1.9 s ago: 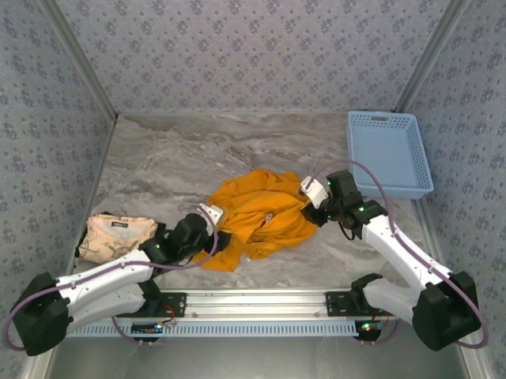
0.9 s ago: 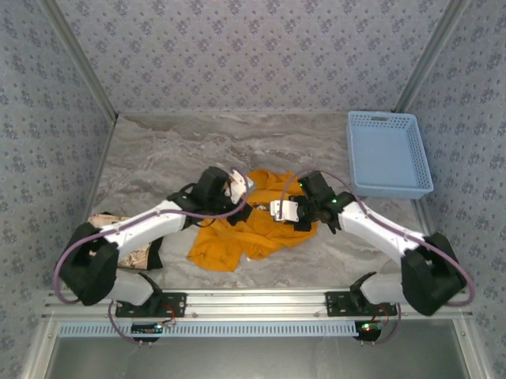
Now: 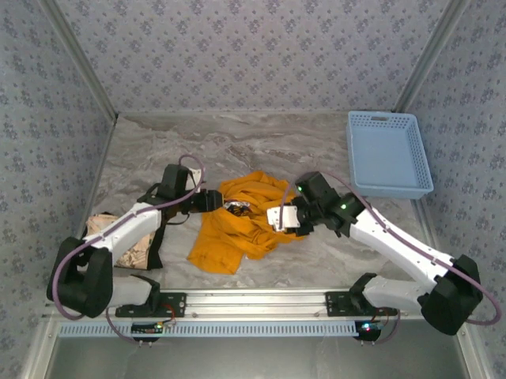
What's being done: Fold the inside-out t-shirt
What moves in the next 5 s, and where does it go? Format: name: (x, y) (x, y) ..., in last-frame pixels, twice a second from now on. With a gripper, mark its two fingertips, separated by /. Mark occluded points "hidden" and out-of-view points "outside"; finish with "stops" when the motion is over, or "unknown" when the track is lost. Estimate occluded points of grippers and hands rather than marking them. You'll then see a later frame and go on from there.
orange t-shirt: (245, 221) (246, 223) (253, 214) (261, 208) (264, 209) (268, 204) (272, 198) (288, 227) (286, 226) (281, 225) (272, 216)
robot's left gripper: (214, 201)/(223, 200) (228, 204)/(237, 209) (219, 166)/(220, 166) (205, 212)/(211, 208) (239, 202)/(247, 203) (250, 191)/(258, 192) (248, 184)/(257, 184) (241, 186)/(250, 192) (260, 198)/(267, 203) (231, 183)/(240, 186) (253, 204)/(262, 210)
robot's right gripper: (282, 226)/(281, 215) (269, 225)/(267, 215) (290, 194)/(290, 194) (303, 223)/(304, 220) (276, 225)/(274, 216) (282, 206)/(283, 197) (281, 207)/(281, 207) (287, 191)/(287, 191) (284, 192)/(284, 191) (282, 198)/(283, 188) (278, 214)/(278, 207)

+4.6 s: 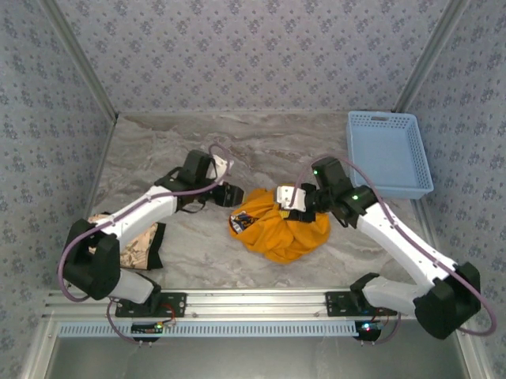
orange t-shirt: (281, 226) (269, 214) (258, 201) (261, 222) (263, 224) (259, 217) (255, 217) (255, 217) (257, 215) (259, 212) (259, 207)
robot's left gripper: (235, 194)/(244, 197) (257, 208)/(263, 212) (236, 160)/(236, 160) (224, 183)/(231, 181) (249, 208)/(259, 206) (235, 195)/(236, 194) (218, 223)/(218, 223) (211, 226)/(211, 226) (202, 224)/(209, 223) (225, 186)/(235, 188) (237, 202)/(249, 203)
robot's right gripper: (281, 212)/(281, 200) (279, 213)/(279, 213) (285, 221)/(285, 220) (287, 254)/(282, 241) (276, 223)/(273, 207) (284, 200)/(284, 199) (258, 225)/(256, 209) (257, 202)/(257, 201) (295, 210)/(297, 206) (267, 183)/(273, 171) (263, 181)/(263, 180)

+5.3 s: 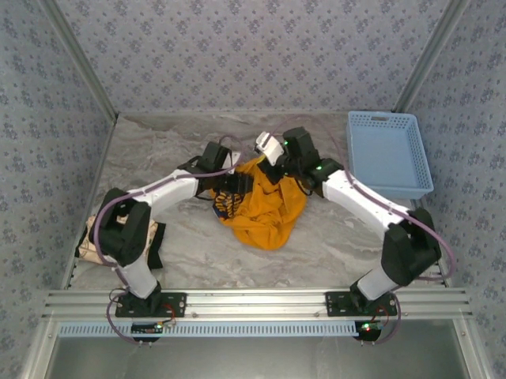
robot's left gripper: (239, 185)/(251, 186) (237, 169)/(247, 174) (246, 178)/(256, 184) (251, 179)/(251, 180) (247, 180)/(247, 180) (248, 181)/(248, 181) (245, 178)/(245, 178) (232, 191)/(236, 192) (229, 195)/(239, 197) (227, 201)/(236, 203) (225, 213)/(238, 216)
robot's right gripper: (258, 163)/(259, 162) (267, 157)/(268, 156) (262, 162)/(263, 161) (273, 153)/(282, 147) (295, 193)/(308, 193) (276, 209)/(286, 211) (284, 199)/(287, 200) (284, 204)/(285, 204) (279, 208)/(290, 208) stops

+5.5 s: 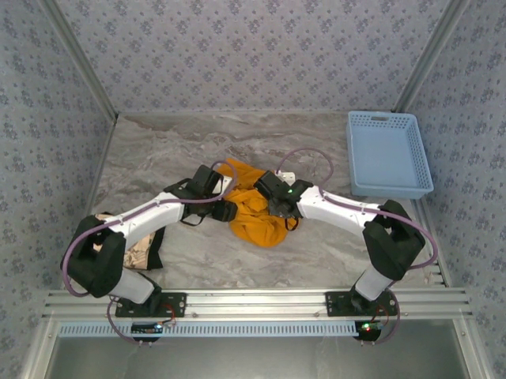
robot's left gripper: (220, 208)/(233, 212) (227, 200)/(243, 205) (229, 202)/(232, 203) (230, 189)/(231, 189) (233, 189)/(233, 189) (229, 179)/(230, 179) (232, 184)/(232, 184) stops
robot's right gripper: (277, 206)/(292, 206) (278, 204)/(292, 205) (278, 204)/(294, 204) (267, 204)/(284, 204) (277, 203)/(294, 204) (286, 192)/(297, 193) (267, 208)/(279, 210) (281, 207)/(289, 212) (275, 198)/(287, 205) (264, 200)/(277, 206) (276, 204)/(276, 204)

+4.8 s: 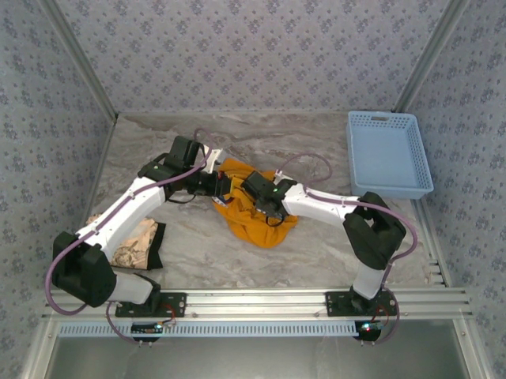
orange t-shirt: (256, 203) (257, 183) (251, 107) (249, 169) (250, 155) (257, 141) (268, 153) (279, 164) (279, 170) (275, 173) (273, 175)
robot's left gripper: (232, 188)/(232, 188) (228, 144)/(228, 144) (214, 84)/(215, 84) (210, 153)/(210, 153) (219, 76)/(219, 75) (227, 68)/(227, 68) (215, 222)/(225, 223) (220, 204)/(232, 205) (229, 205)/(238, 206) (224, 216)/(225, 216) (225, 216)/(236, 218)
robot's right gripper: (270, 205)/(274, 206) (291, 148)/(292, 148) (288, 84)/(288, 84) (279, 158)/(280, 158) (301, 80)/(301, 80) (311, 69)/(312, 69) (290, 225)/(300, 224) (291, 204)/(304, 204) (286, 227)/(297, 225) (303, 231)/(304, 231) (290, 218)/(301, 218)

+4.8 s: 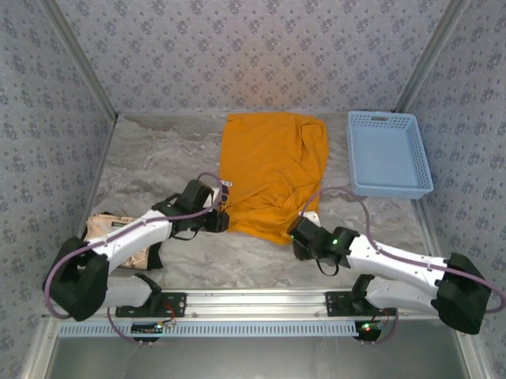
orange t-shirt: (273, 175) (273, 175) (273, 178) (272, 183) stops
robot's left gripper: (215, 221)/(227, 222) (250, 189)/(260, 192) (263, 200)/(267, 202) (261, 203)/(261, 203) (255, 208)/(255, 208) (256, 211)/(256, 211) (252, 210)/(253, 210) (238, 217)/(246, 216) (252, 210)/(261, 211) stops
robot's right gripper: (299, 245)/(307, 244) (278, 196)/(283, 196) (310, 225)/(310, 225) (279, 200)/(286, 201) (289, 211)/(297, 210) (272, 219)/(279, 218) (295, 216)/(296, 216) (300, 214)/(305, 214) (282, 211)/(291, 210) (280, 212)/(290, 211) (280, 216)/(289, 216)

